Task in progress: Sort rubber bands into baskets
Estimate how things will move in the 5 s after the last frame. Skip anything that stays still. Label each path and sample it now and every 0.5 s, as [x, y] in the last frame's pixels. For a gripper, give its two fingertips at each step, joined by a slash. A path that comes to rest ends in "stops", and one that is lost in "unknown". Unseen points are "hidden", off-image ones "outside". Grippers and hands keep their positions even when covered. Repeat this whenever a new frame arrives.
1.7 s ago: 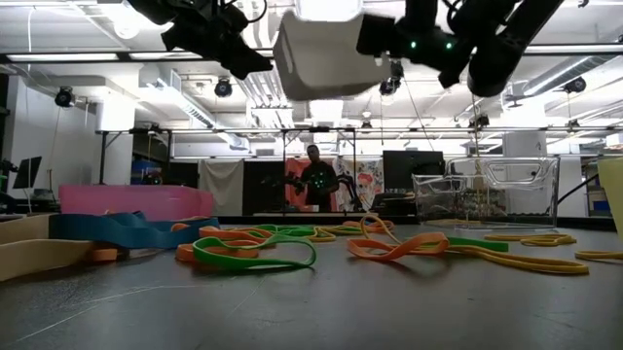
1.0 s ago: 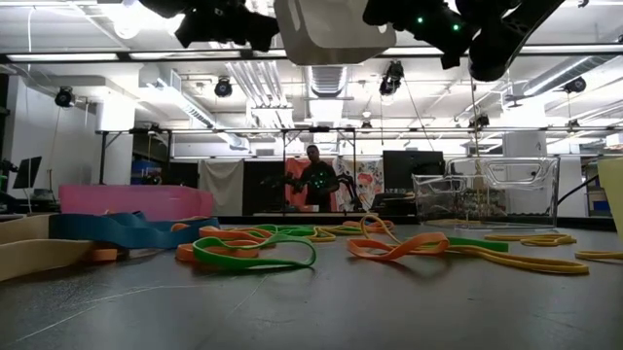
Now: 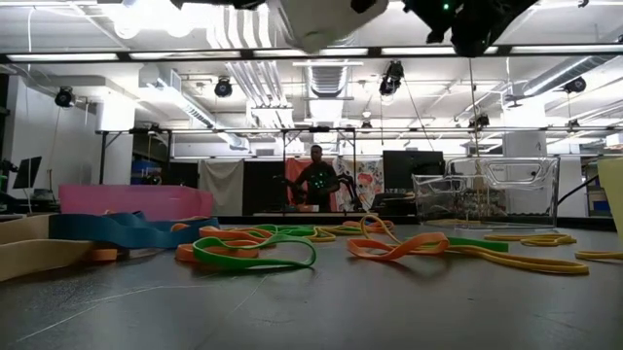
white plastic basket: [326, 12] [324, 21] [318, 91] [305, 161] [308, 182] [313, 199] stops
left gripper: [267, 2]/[270, 0] outside outside [237, 9]/[244, 2] [237, 12]/[258, 1] [237, 15]/[262, 1] [269, 40]/[271, 33] [281, 110]/[281, 105] [282, 157]/[286, 152] [280, 183]/[286, 179] [280, 183]/[286, 180]
right gripper: [354, 11]/[350, 3] [347, 10]/[346, 3] [343, 74]/[347, 75] [336, 143]/[342, 148] [339, 162]/[346, 165] [334, 172]/[344, 175] [348, 120]/[359, 123] [361, 66]/[369, 71] [364, 48]/[370, 54] [363, 47]/[370, 54] [366, 52]/[373, 59]

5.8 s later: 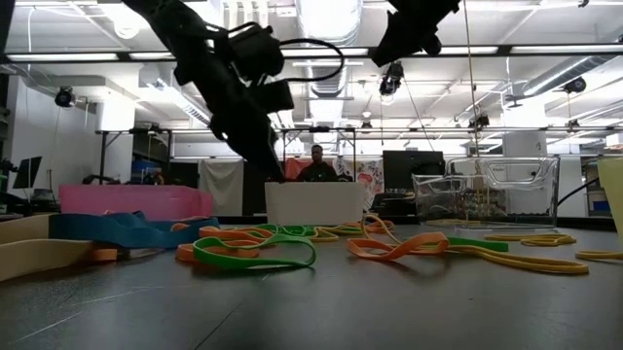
green rubber band: [288, 230] [288, 230] [288, 230] [288, 230] [288, 230] [288, 230] [289, 221] [301, 187] [311, 162] [316, 158] [335, 157]
left gripper: [279, 184]/[285, 181] [288, 206]/[293, 203] [290, 223]/[295, 220] [299, 172]/[303, 168] [283, 201]/[291, 199] [277, 225]/[284, 224] [285, 212]/[290, 210] [299, 173]/[304, 170] [309, 146]/[314, 142] [314, 142]/[318, 138] [315, 148]/[319, 144]
right gripper: [371, 58]/[379, 67] [367, 49]/[373, 55] [367, 49]/[373, 57] [370, 91]/[377, 98] [361, 101]/[367, 110] [358, 102]/[364, 111] [358, 102]/[364, 111] [338, 127]/[342, 134] [321, 144]/[325, 150] [319, 143]/[323, 148] [332, 142]/[336, 147]

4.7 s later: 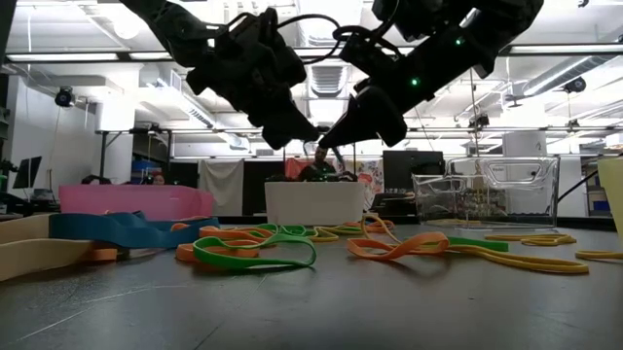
green rubber band: [317, 157] [351, 142] [391, 80] hidden hidden hidden hidden hidden hidden hidden hidden
long yellow rubber band: [475, 252] [475, 252] [475, 252] [475, 252] [475, 252] [475, 252] [475, 252] [475, 252] [478, 252] [478, 252] [466, 237]
left gripper: [315, 141]/[319, 136] [315, 143]/[318, 137] [312, 103]/[309, 89] [300, 57]/[291, 38] [294, 31]/[282, 12] [300, 53]/[294, 40] [328, 109]/[332, 105] [355, 180]/[365, 176] [361, 233]/[377, 229] [377, 235]/[386, 230] [380, 210]/[387, 204]
right gripper: [318, 143]/[322, 148] [346, 128]/[350, 133] [381, 72]/[386, 76] outside outside outside [501, 64]/[505, 71] [409, 44]/[411, 60] [407, 52]/[409, 71] [405, 54]/[409, 74] [407, 66]/[413, 86]

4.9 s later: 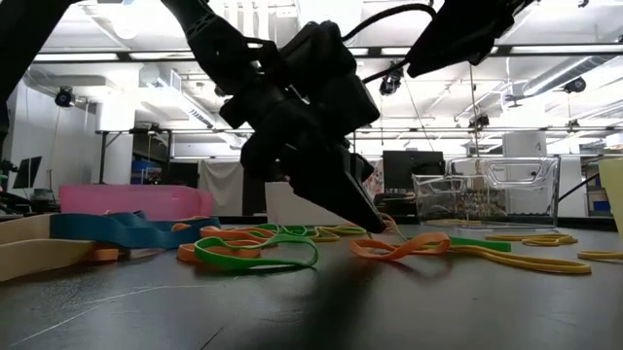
long yellow rubber band: [478, 252] [421, 179] [405, 174] [407, 178] [411, 133] [440, 109] [451, 177] [460, 219] stops
orange rubber band: [193, 227] [193, 227] [193, 227] [193, 227] [193, 227] [193, 227] [193, 227] [193, 227] [193, 227] [193, 227] [215, 204]
left gripper: [380, 233]/[386, 227] [384, 118]/[389, 110] [382, 111]/[387, 104] [379, 114]/[384, 106] [346, 80]/[350, 73] [316, 76]/[321, 69] [293, 89]/[299, 83] [260, 98]/[266, 93] [216, 145]/[230, 147] [182, 214]/[198, 213] [203, 195]/[215, 192]
right gripper: [405, 56]/[410, 77] [418, 103]/[427, 122] [384, 130]/[397, 146] [374, 134]/[381, 143] [393, 85]/[398, 90] [427, 80]/[433, 80] [433, 123]/[446, 122] [427, 134]/[444, 133] [401, 94]/[416, 101] [394, 83]/[408, 93] [389, 86]/[404, 95]

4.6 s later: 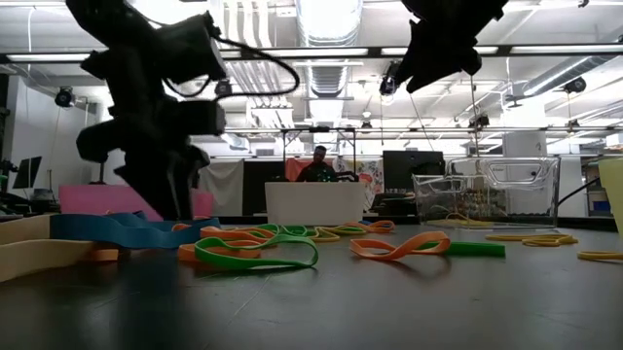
orange rubber band: [193, 227] [220, 198] [248, 169] [290, 86] [318, 73] [329, 77] [335, 95] [332, 133] [313, 166] hidden hidden
left gripper: [175, 228]/[192, 227] [210, 186]/[221, 183] [245, 145]/[250, 139] [289, 74]/[293, 67] [316, 58]/[320, 50] [319, 64]/[323, 55] [310, 77]/[314, 69] [272, 78]/[277, 73] [262, 86]/[267, 81] [257, 93]/[261, 88] [250, 104]/[255, 100]
right gripper: [394, 83]/[408, 92] [388, 87]/[403, 96] [382, 91]/[399, 99] [366, 52]/[368, 73] [331, 47]/[332, 79] [316, 57]/[315, 81] [317, 85]/[319, 93] [319, 127]/[324, 131] [306, 160]/[311, 164] [296, 158]/[311, 163] [309, 98]/[320, 109]

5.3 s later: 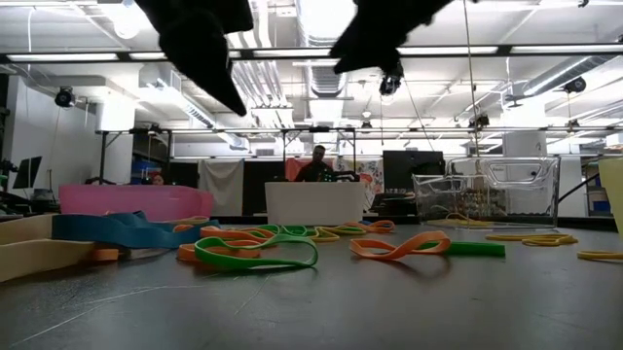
green rubber band: [296, 232] [296, 232] [296, 232] [297, 232] [297, 205] [303, 173] [311, 142] [310, 141] hidden hidden hidden
left gripper: [241, 117]/[246, 112] [263, 166]/[269, 161] [282, 219]/[291, 215] [286, 232]/[293, 230] [290, 194]/[295, 191] [295, 159]/[300, 154] [300, 127]/[305, 122] [303, 123]/[308, 118] [293, 131]/[298, 125] [283, 138]/[288, 133] [279, 141]/[284, 136]
right gripper: [329, 54]/[335, 72] [351, 58]/[353, 79] [367, 60]/[367, 85] [366, 63]/[367, 85] [364, 64]/[365, 86] [346, 93]/[352, 110] [324, 129]/[336, 141] [316, 131]/[324, 145] outside outside outside

